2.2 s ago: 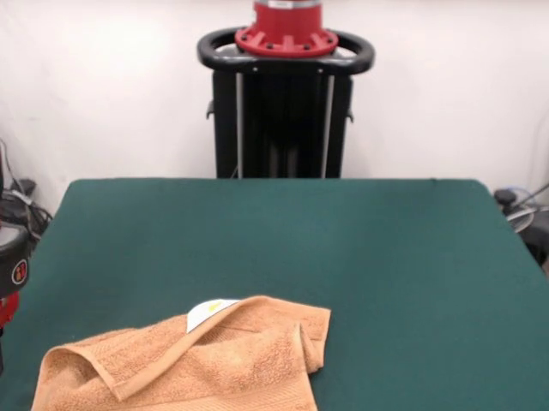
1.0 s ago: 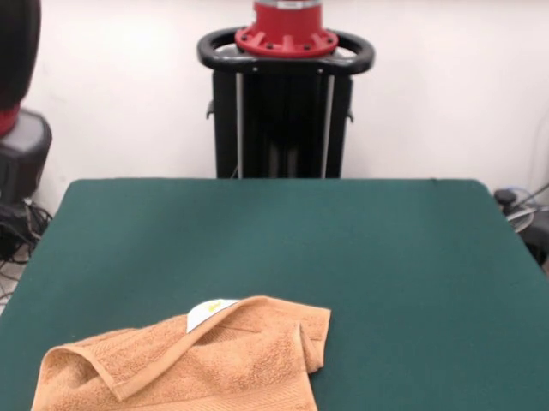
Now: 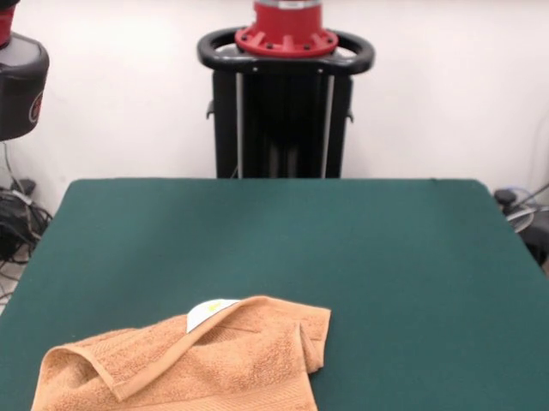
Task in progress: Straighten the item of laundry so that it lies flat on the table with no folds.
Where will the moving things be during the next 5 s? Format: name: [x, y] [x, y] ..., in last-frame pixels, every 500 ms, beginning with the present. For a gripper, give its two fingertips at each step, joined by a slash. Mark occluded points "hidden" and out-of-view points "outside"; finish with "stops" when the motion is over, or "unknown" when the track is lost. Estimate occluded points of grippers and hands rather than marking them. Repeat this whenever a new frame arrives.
orange towel: [190, 363] [190, 363] [190, 363] [190, 363] [190, 363] [190, 363] [189, 362] [186, 361] [184, 359] [179, 356] [175, 352]
gripper: outside outside/[4, 271] outside/[15, 287] [25, 337]/[51, 305] [75, 359]/[94, 326] [98, 379]/[112, 346] [112, 385]/[123, 352] [120, 373]/[128, 340] [119, 372]/[126, 339] [121, 340]/[126, 308] [119, 274]/[123, 243]

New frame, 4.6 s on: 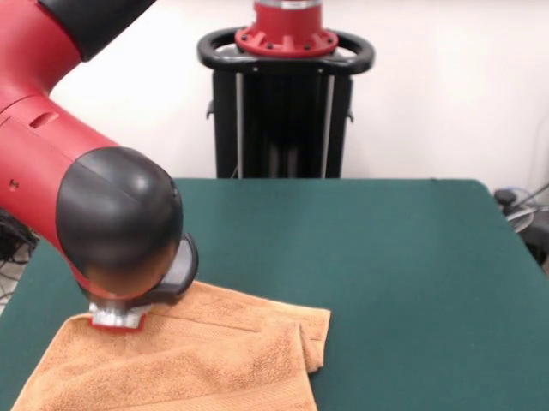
gripper: [120, 316]/[125, 284] [119, 267]/[123, 236] [104, 249]/[108, 218] [91, 231]/[96, 200] [94, 223]/[100, 190] [48, 302]/[60, 268] [60, 287]/[70, 253] [85, 280]/[94, 250] [50, 270]/[63, 244] [58, 266]/[71, 242] [67, 273]/[79, 250]

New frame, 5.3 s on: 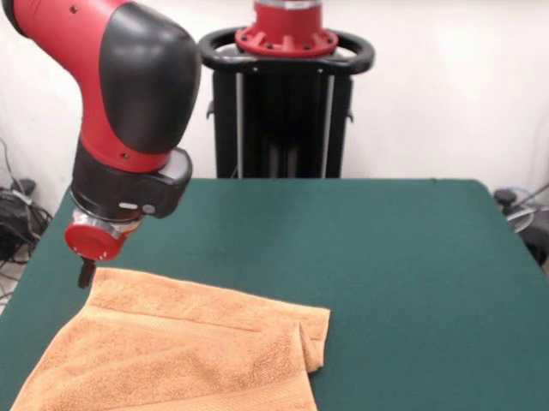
gripper: [80, 276]/[91, 252] [114, 291]/[124, 267] [128, 296]/[139, 273] [139, 305]/[147, 281] [141, 306]/[147, 282] [134, 305]/[140, 280] [129, 305]/[136, 281] [129, 304]/[135, 280] [124, 298]/[131, 274] [118, 295]/[126, 271] [118, 294]/[126, 270]

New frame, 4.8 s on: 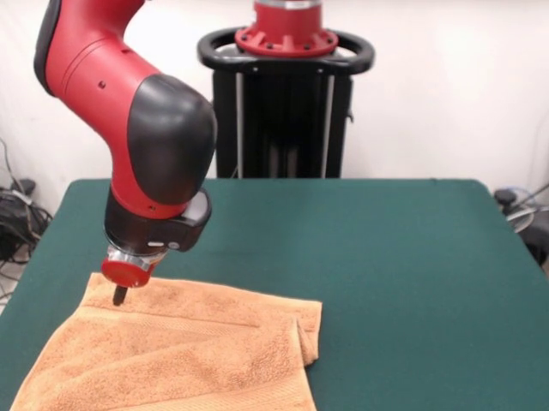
gripper: [118, 295]/[125, 271] [122, 294]/[130, 270] [129, 303]/[139, 280] [131, 303]/[140, 280] [133, 303]/[141, 280] [132, 303]/[140, 280] [137, 294]/[137, 293] [135, 292]/[135, 292] [135, 292]/[135, 292] [136, 282]/[136, 282] [133, 248]/[133, 248]

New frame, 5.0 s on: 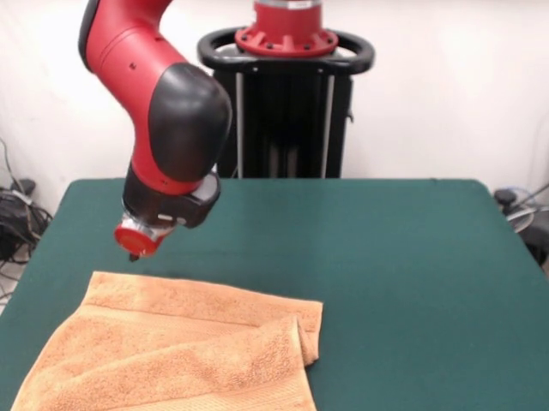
gripper: [134, 256]/[134, 256] [136, 235]/[136, 235] [138, 241]/[148, 223] [137, 241]/[148, 223] [133, 231]/[142, 213] [123, 224]/[132, 205] [121, 222]/[128, 203] [118, 199]/[127, 179] [98, 188]/[110, 167] [31, 198]/[48, 178] [29, 212]/[45, 192]

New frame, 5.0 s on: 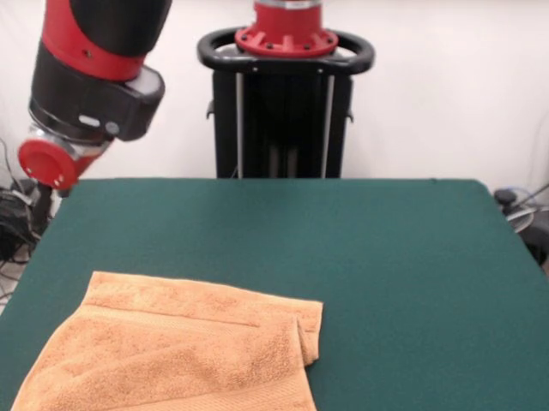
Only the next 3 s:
gripper: [40, 216]/[55, 196] [91, 231]/[100, 206] [113, 266]/[124, 242] [106, 293]/[121, 270] [117, 306]/[131, 283] [135, 332]/[148, 309] [137, 351]/[151, 329]

